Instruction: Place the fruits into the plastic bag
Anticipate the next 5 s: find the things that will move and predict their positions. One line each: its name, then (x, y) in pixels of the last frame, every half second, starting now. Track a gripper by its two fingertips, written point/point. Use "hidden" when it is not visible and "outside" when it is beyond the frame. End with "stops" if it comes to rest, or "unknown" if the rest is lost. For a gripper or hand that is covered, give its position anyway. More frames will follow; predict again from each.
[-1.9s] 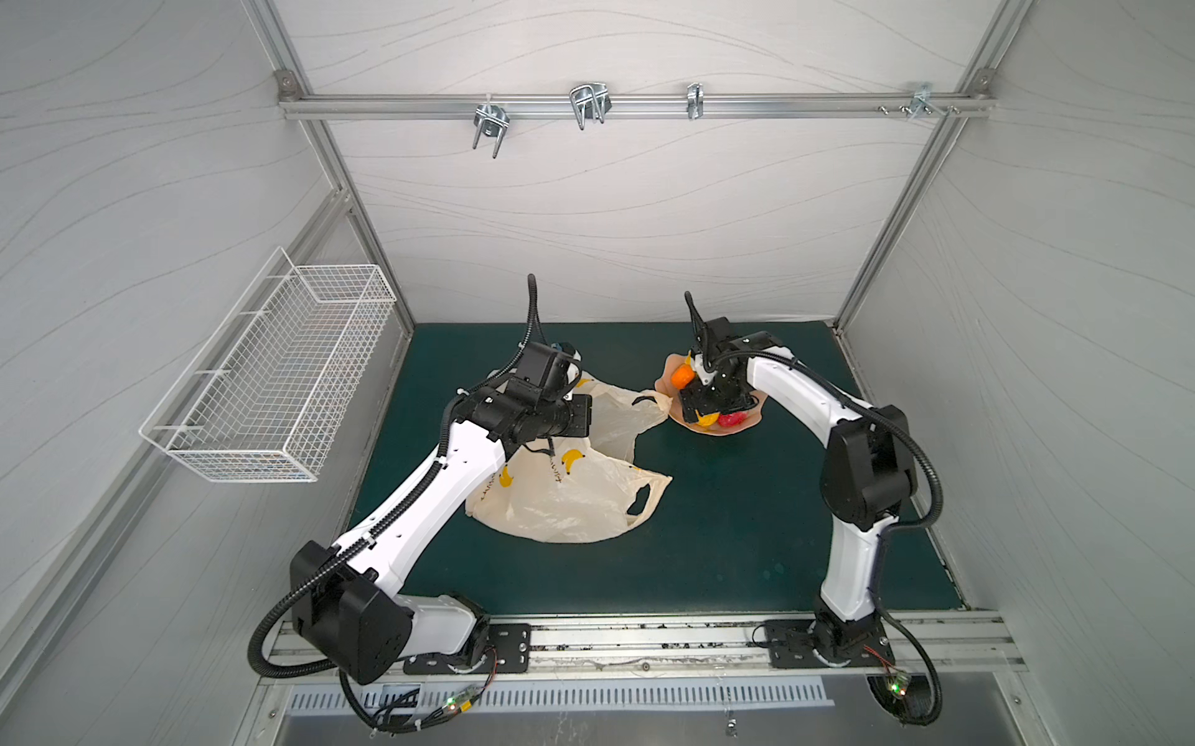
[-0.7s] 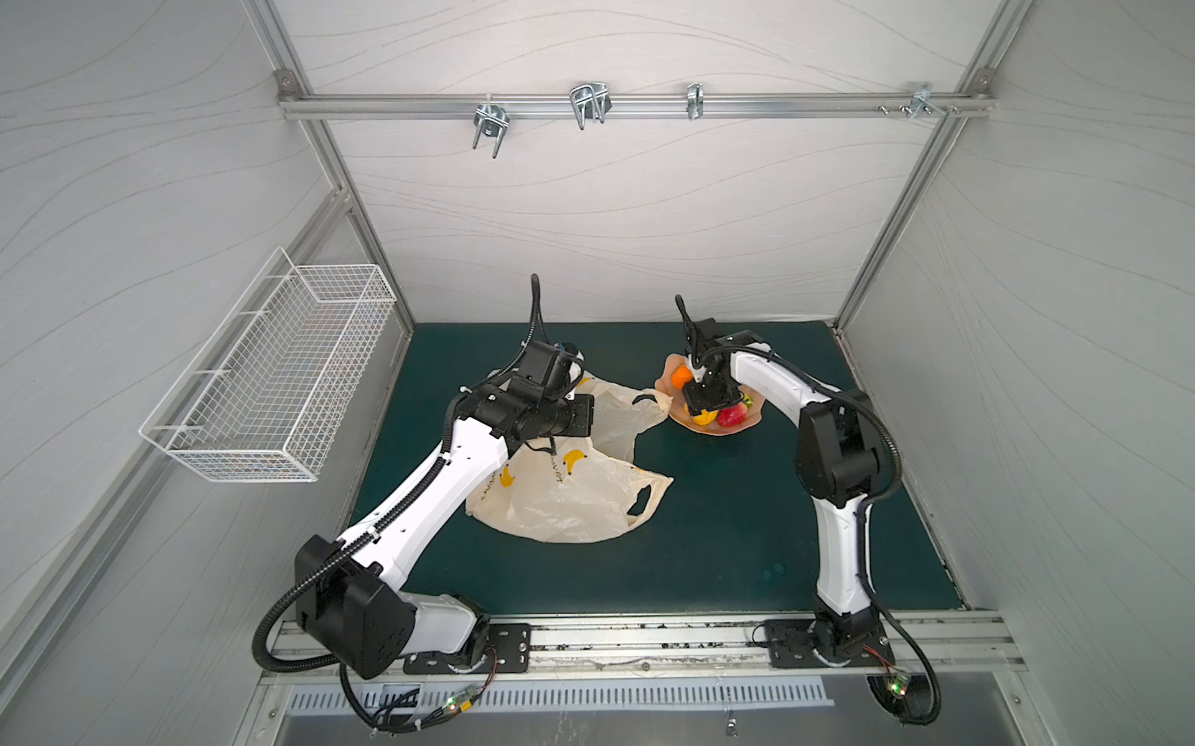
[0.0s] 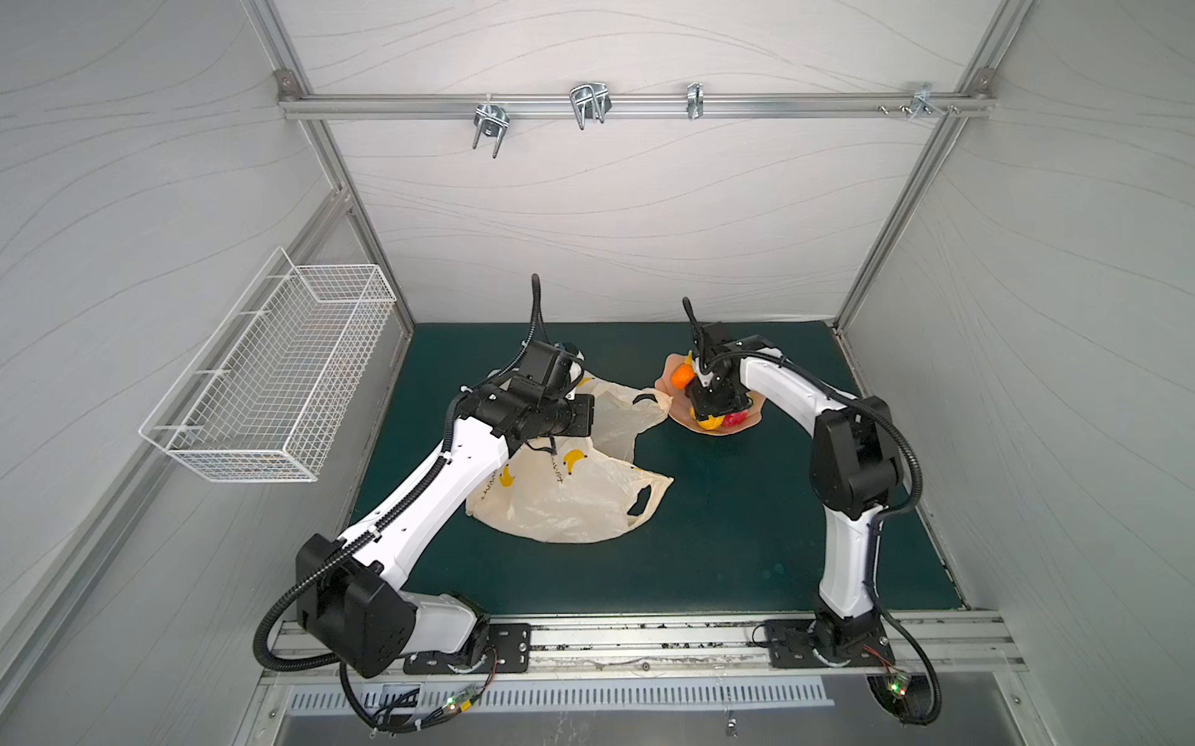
yellow pear: (710, 420) (713, 405) (715, 397) (711, 429) (698, 442) (685, 440) (640, 455) hidden hidden hidden hidden
robot's right gripper: (699, 416)/(721, 409) (707, 399)/(731, 394) (710, 391)/(733, 390) (707, 422)/(725, 430) (698, 433)/(711, 447) (683, 429)/(693, 446) (635, 447)/(646, 464) (597, 453)/(608, 470) (559, 454)/(571, 471) (545, 468)/(557, 485) (546, 472)/(567, 497)

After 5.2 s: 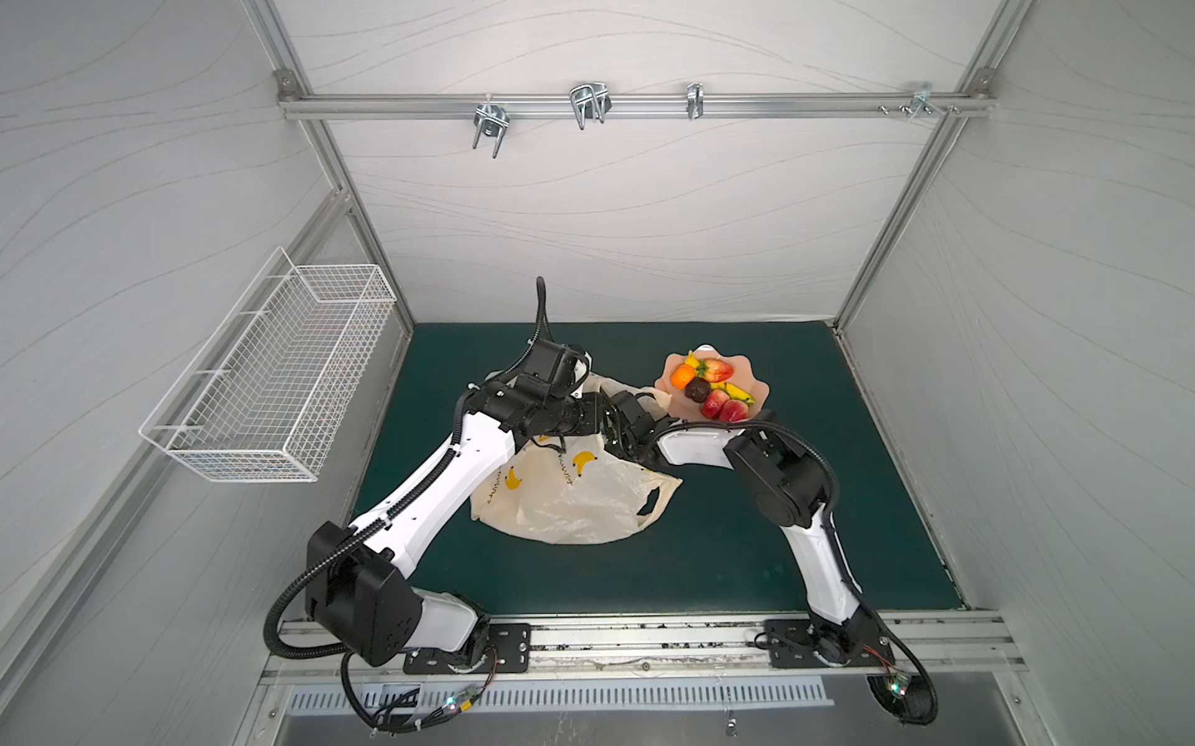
robot's right gripper: (549, 470)/(572, 498) (565, 468)/(589, 497) (589, 452)/(612, 484) (614, 432)/(635, 464) (653, 408)/(673, 441) (696, 407)/(722, 435) (712, 408)/(741, 428) (732, 401)/(762, 412) (732, 400)/(762, 410) (727, 400)/(754, 407) (723, 407)/(750, 413)

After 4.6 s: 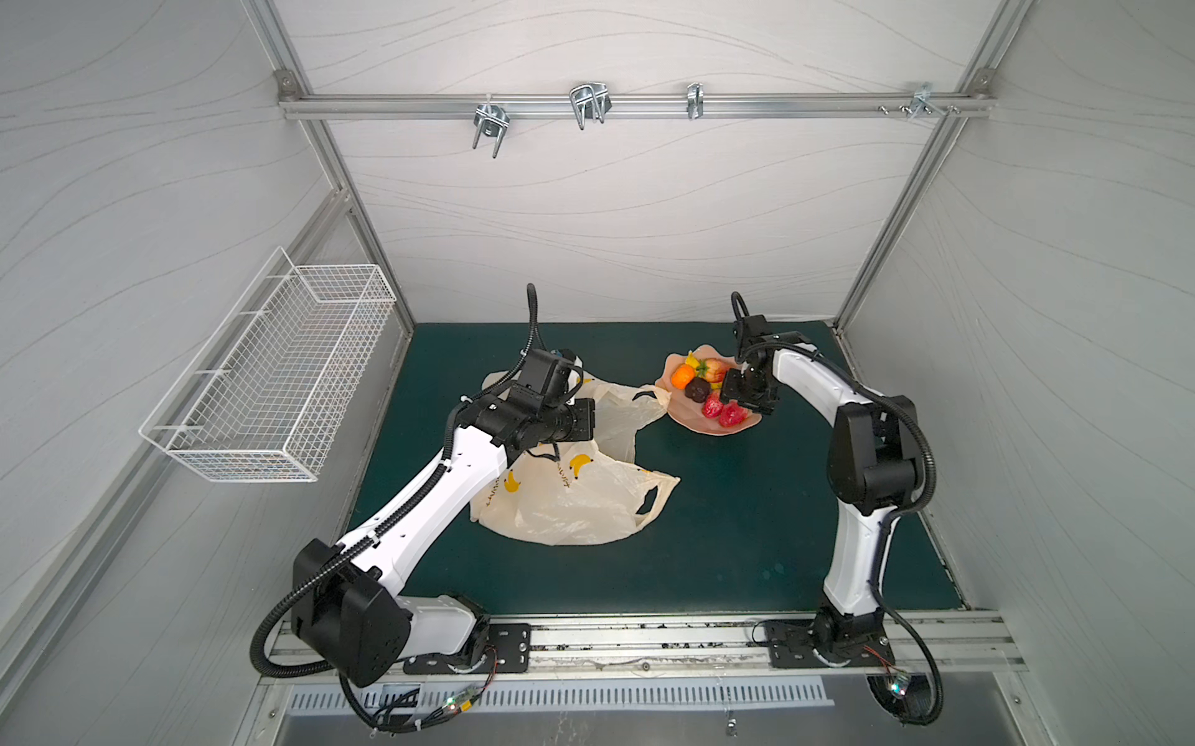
red strawberry: (732, 414) (729, 415) (726, 416) (726, 416) (730, 403) (725, 392) (729, 408) (726, 433) (720, 457) (714, 453) (698, 453)
robot's right gripper: (726, 402)/(753, 409) (721, 407)/(748, 413) (720, 409)/(740, 412) (720, 407)/(740, 409) (725, 391)/(745, 395) (721, 380)/(740, 385) (725, 393)/(741, 404) (721, 429)/(732, 445) (716, 444)/(724, 462) (711, 440)/(717, 459) (692, 441)/(698, 459)

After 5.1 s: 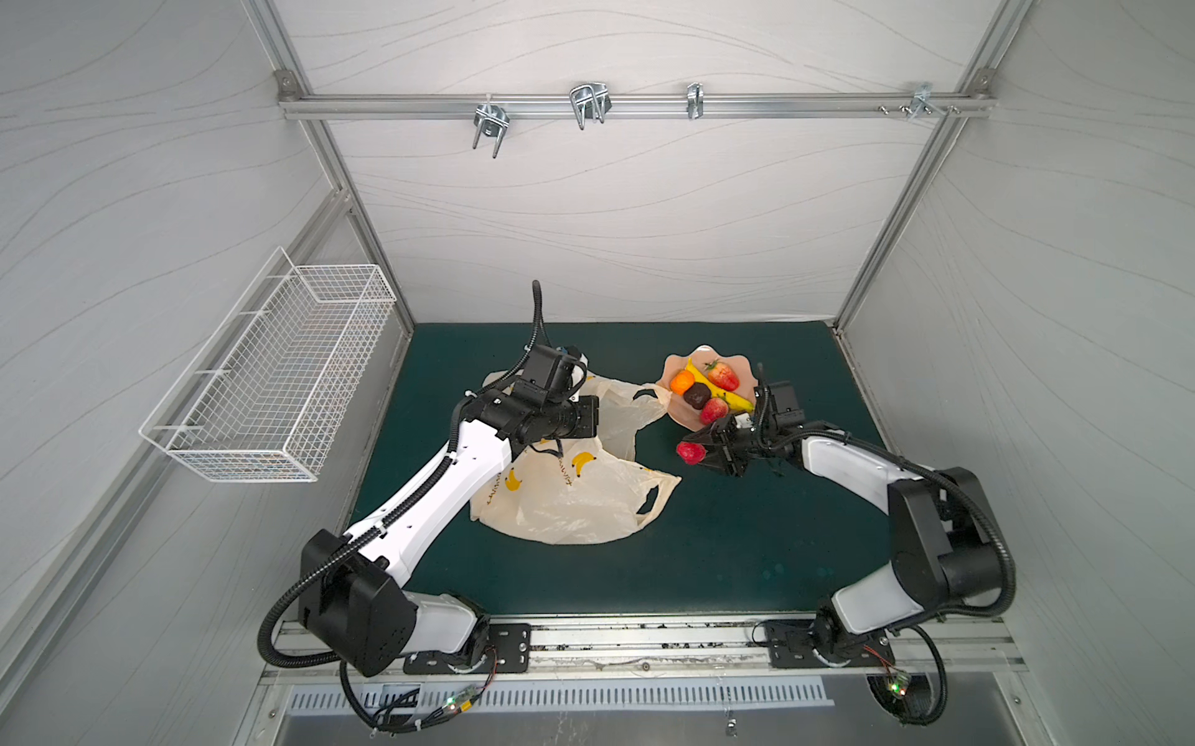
red strawberry: (691, 453) (652, 453) (624, 453) hidden hidden hidden hidden hidden hidden hidden hidden
robot's right gripper: (684, 441)/(691, 458) (649, 440)/(657, 457) (593, 448)/(603, 464) (569, 452)/(579, 468) (552, 458)/(563, 473) (551, 459)/(572, 485) (555, 454)/(580, 485) (572, 439)/(595, 471) (597, 430)/(621, 462) (626, 414)/(649, 446) (645, 412)/(670, 443)

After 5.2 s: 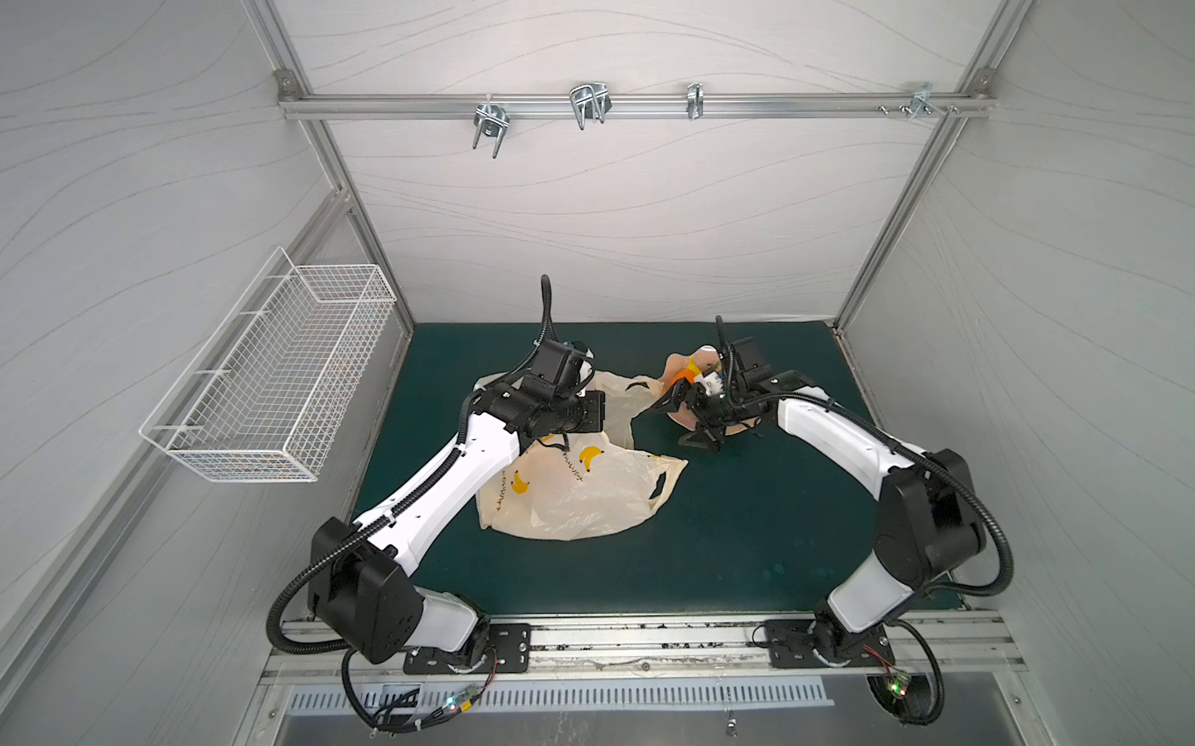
robot's right gripper: (652, 409)/(679, 438) (680, 393)/(713, 413) (701, 386)/(741, 396) (706, 391)/(743, 399) (705, 397)/(736, 403) (707, 402)/(734, 408) (705, 402)/(730, 407) (704, 410)/(730, 415) (708, 410)/(728, 414) (713, 399)/(733, 404) (716, 377)/(737, 383)

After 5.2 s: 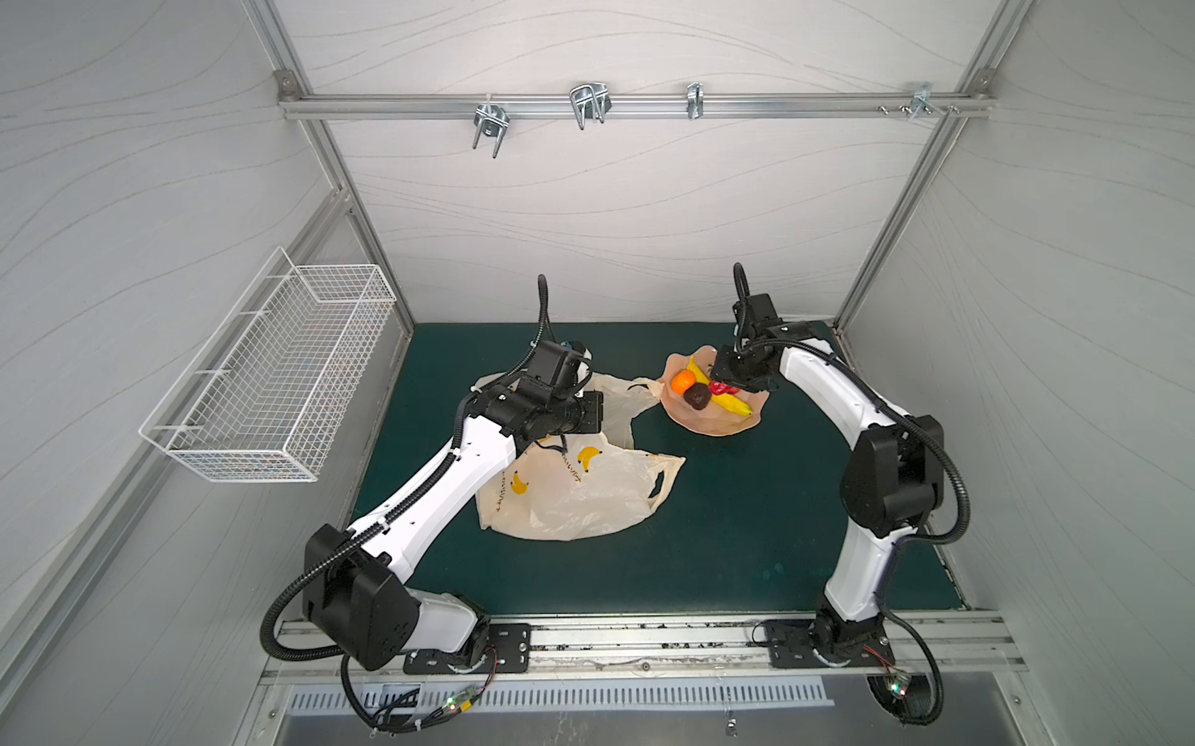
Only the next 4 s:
red strawberry: (723, 386) (713, 390) (709, 414) (707, 427) (685, 430) (661, 434) (622, 438) hidden hidden
robot's right gripper: (715, 374)/(735, 380) (707, 377)/(723, 387) (705, 405)/(716, 417) (702, 413)/(712, 426) (690, 415)/(697, 431) (655, 424)/(661, 439) (600, 433)/(607, 447) (563, 439)/(571, 454) (539, 445)/(547, 460)

